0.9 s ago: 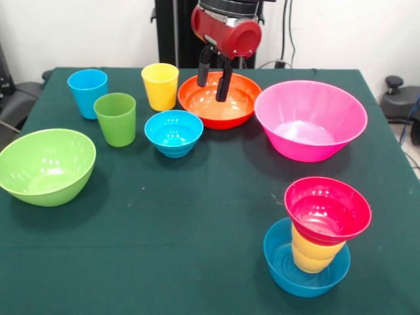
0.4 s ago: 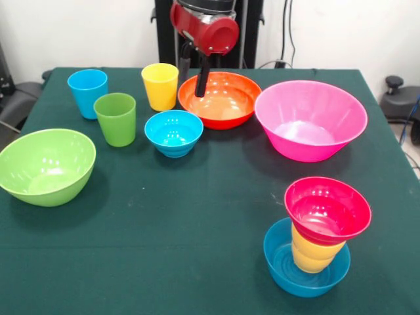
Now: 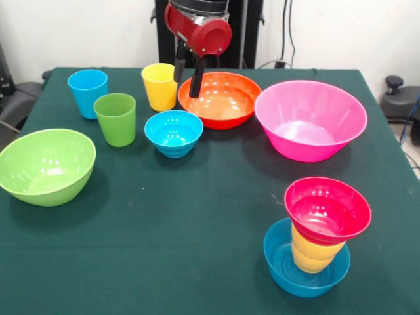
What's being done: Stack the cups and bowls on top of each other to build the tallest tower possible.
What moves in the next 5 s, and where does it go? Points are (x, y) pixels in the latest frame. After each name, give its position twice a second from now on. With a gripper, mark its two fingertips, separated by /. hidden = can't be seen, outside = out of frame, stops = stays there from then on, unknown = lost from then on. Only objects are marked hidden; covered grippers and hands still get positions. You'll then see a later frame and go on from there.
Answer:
gripper: (191, 97)/(179, 84) (204, 108)/(192, 96) (214, 120)/(202, 107) (223, 123)/(212, 110) (233, 137)/(222, 124) (235, 147)/(226, 134) (226, 139)/(217, 125) (229, 120)/(220, 107) (233, 116)/(224, 103) (232, 127)/(224, 114) (231, 130)/(223, 117)

